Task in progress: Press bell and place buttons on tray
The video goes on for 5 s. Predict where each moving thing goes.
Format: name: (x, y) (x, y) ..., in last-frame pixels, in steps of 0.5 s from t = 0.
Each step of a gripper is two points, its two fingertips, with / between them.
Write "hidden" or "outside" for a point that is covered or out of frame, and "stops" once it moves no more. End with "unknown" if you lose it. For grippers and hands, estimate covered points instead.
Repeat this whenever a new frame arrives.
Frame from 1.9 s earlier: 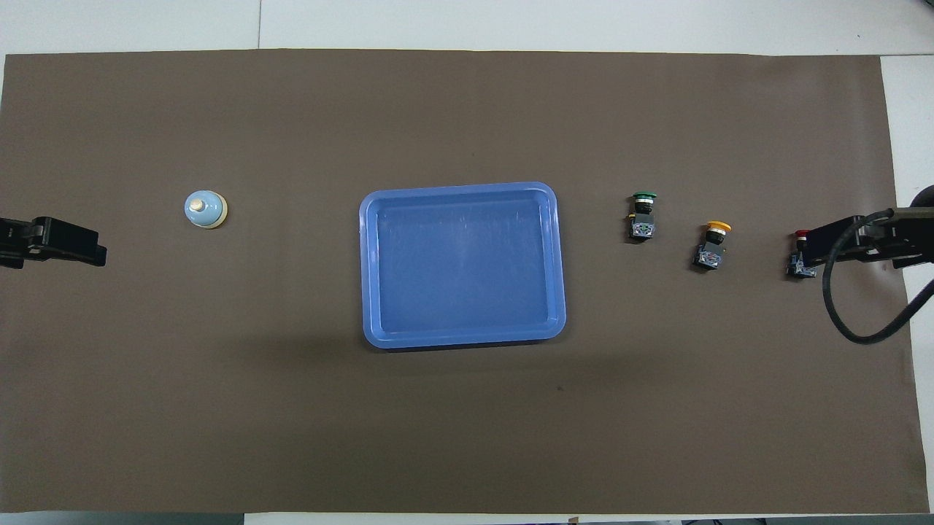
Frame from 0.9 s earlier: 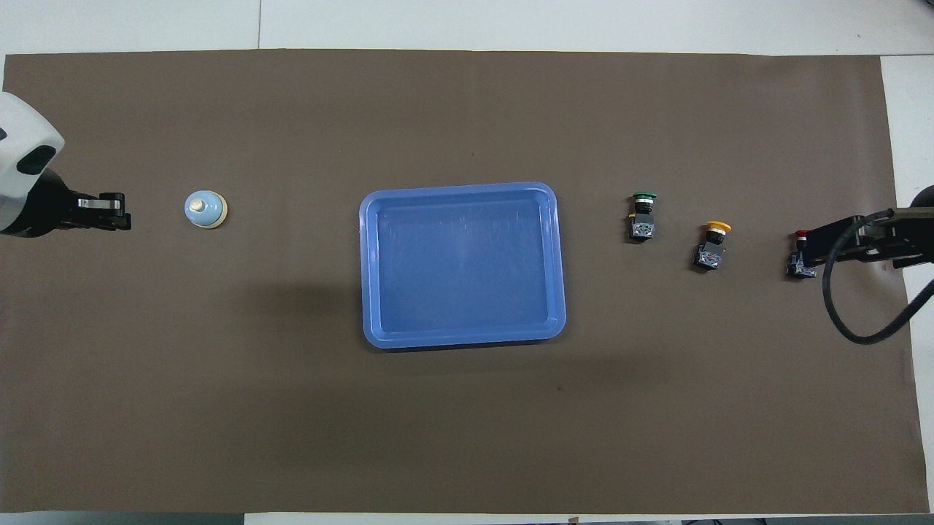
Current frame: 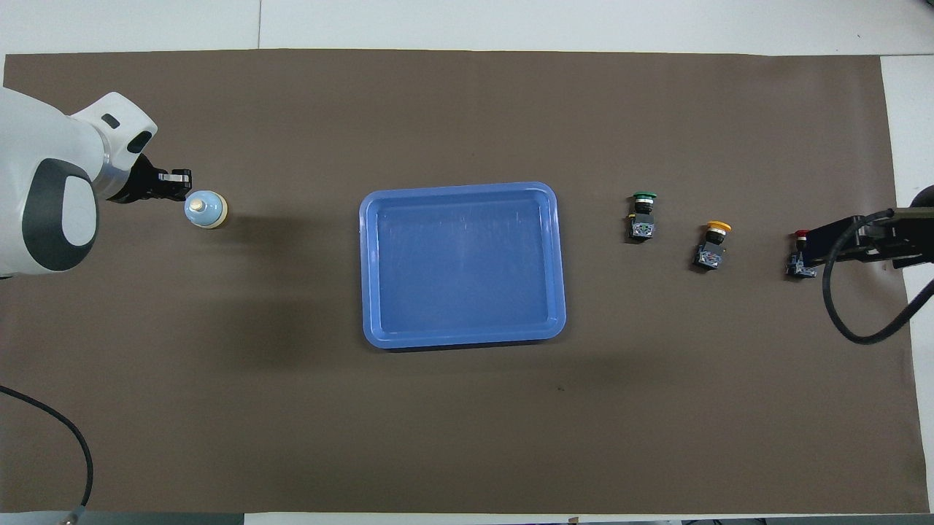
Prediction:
robot's left gripper: (175, 191)/(175, 191) (181, 191)/(180, 191) (192, 194)/(191, 194) (188, 192)/(188, 192) (119, 197)/(99, 200) (85, 218)/(7, 228) (88, 236)/(8, 244) (92, 241)/(12, 249) stops
robot's right gripper: (896, 257)/(811, 256) (896, 257)/(811, 256) (896, 257)/(811, 256) (896, 257)/(811, 256) (905, 258)/(819, 255) (913, 258)/(827, 254) (878, 233)/(797, 231) (776, 213)/(710, 212) (688, 204)/(634, 201) (671, 206)/(621, 203) (665, 213)/(616, 210)

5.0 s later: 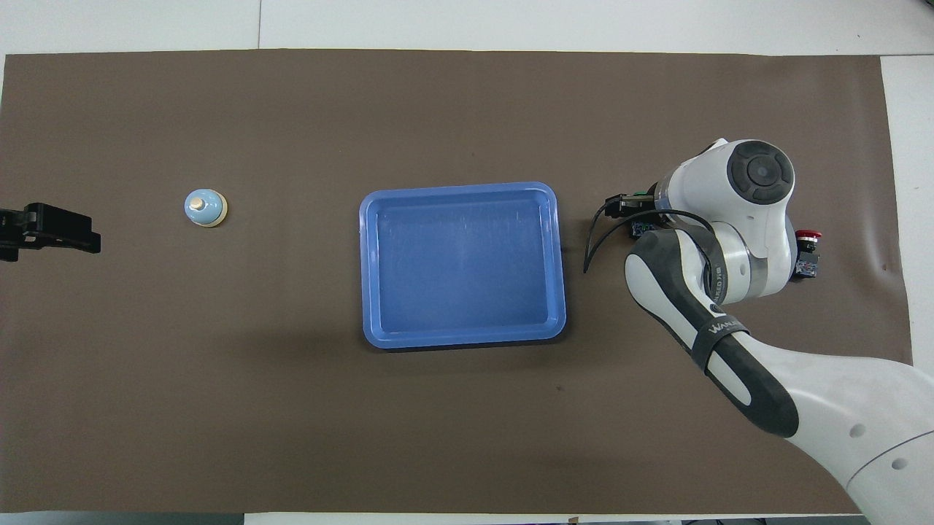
green push button: (642, 217) (641, 217) (589, 228) (534, 240) hidden hidden (518, 271) stops
robot's right gripper: (665, 213)/(616, 211) (652, 219)/(623, 218) (642, 219)/(620, 218) (547, 239)/(524, 238) (531, 269)/(509, 270) (538, 272)/(499, 274) (600, 233)/(545, 227) (720, 223)/(664, 210) (742, 246)/(691, 231) (737, 247)/(689, 232) (721, 243)/(694, 235)

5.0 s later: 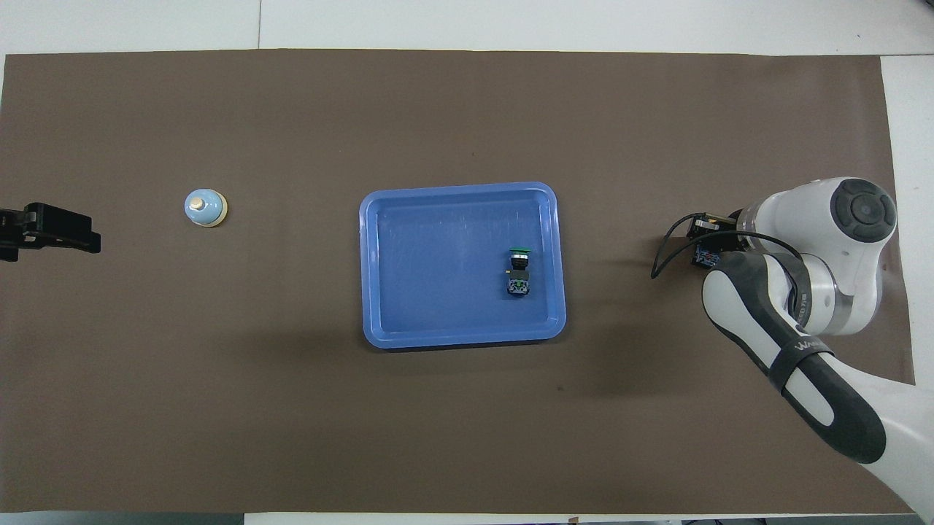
yellow push button: (711, 244) (702, 237) (595, 227) (478, 268) hidden (461, 281) stops
robot's right gripper: (721, 243)/(694, 235) (713, 241)/(691, 235) (616, 217)/(592, 212) (485, 266)/(462, 264) (474, 275)/(452, 274) (485, 277)/(444, 272) (580, 229)/(523, 211) (737, 203)/(677, 188) (829, 225)/(772, 215) (845, 250)/(792, 237) (826, 258)/(777, 247)

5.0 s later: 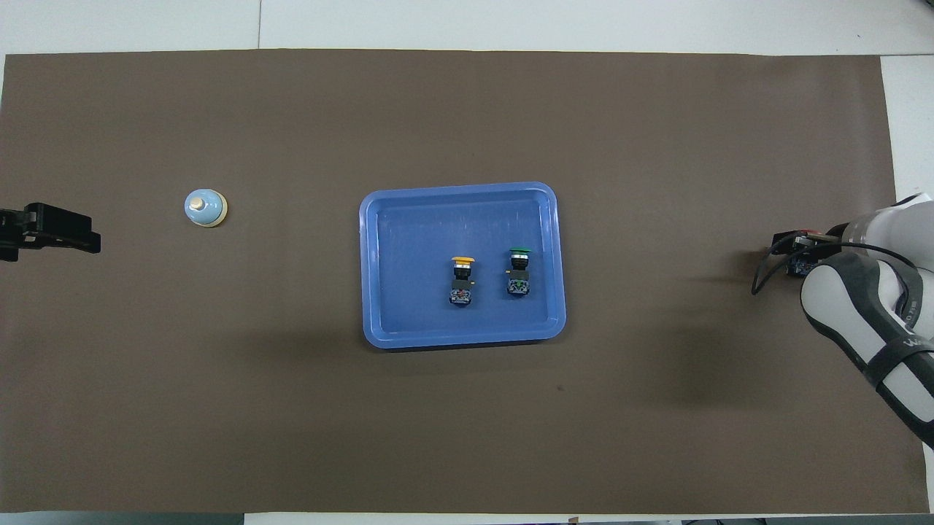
red push button: (803, 254) (797, 251) (776, 233) (619, 239) hidden hidden hidden hidden (412, 287) stops
robot's right gripper: (825, 258)/(777, 247) (809, 255)/(787, 251) (782, 231)/(758, 228) (629, 220)/(604, 216) (485, 275)/(459, 274) (428, 280)/(404, 279) (423, 290)/(401, 289) (438, 289)/(389, 283) (499, 247)/(443, 231) (681, 189)/(616, 177) (806, 195)/(734, 194)

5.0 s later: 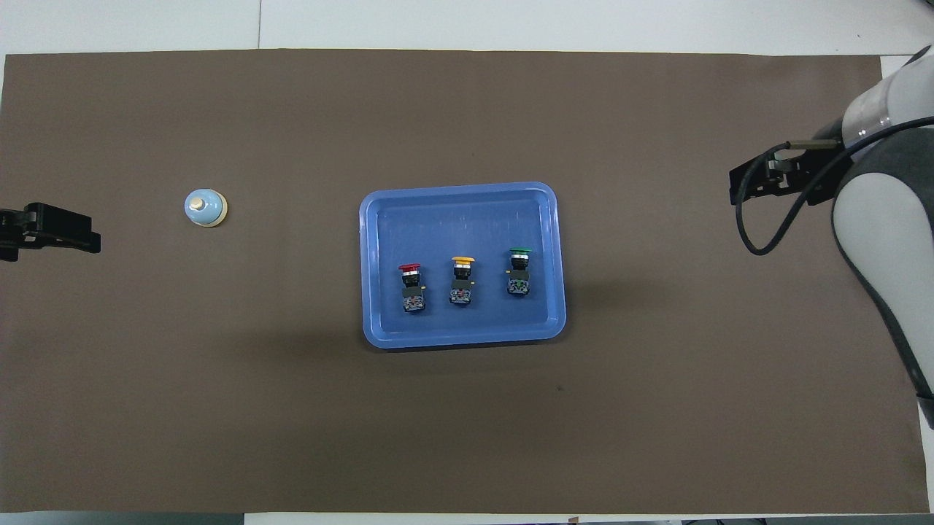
robot's left gripper: (85, 242)/(5, 252) (85, 242)/(5, 252) (85, 242)/(5, 252) (86, 242)/(9, 251) (85, 226)/(78, 226) (157, 195)/(157, 195) (173, 194)/(172, 194) (183, 196)/(183, 196) (187, 198)/(186, 198) (124, 193)/(114, 194) (84, 220)/(10, 228)
robot's right gripper: (807, 195)/(735, 195) (893, 235)/(809, 235) (912, 252)/(827, 250) stops

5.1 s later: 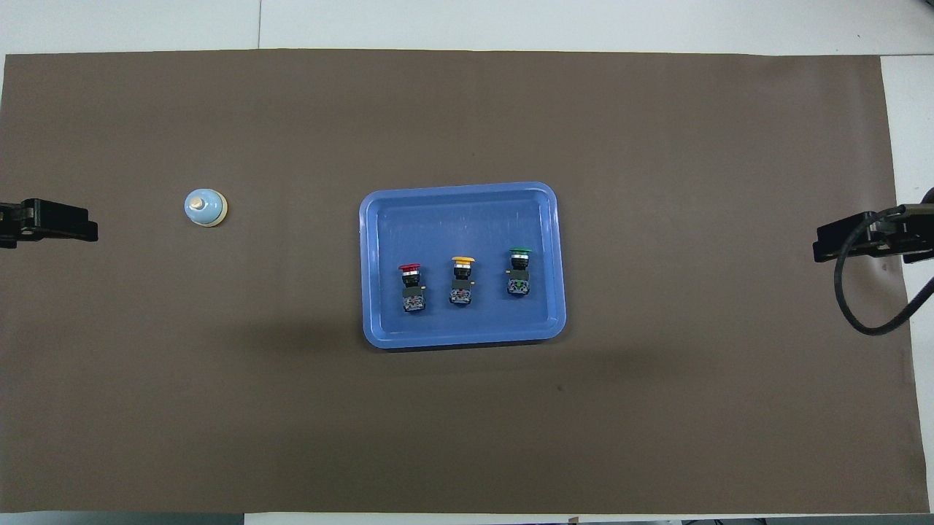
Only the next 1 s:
robot's left gripper: (82, 229)/(3, 237) (87, 240)/(7, 246) (105, 259)/(26, 262)

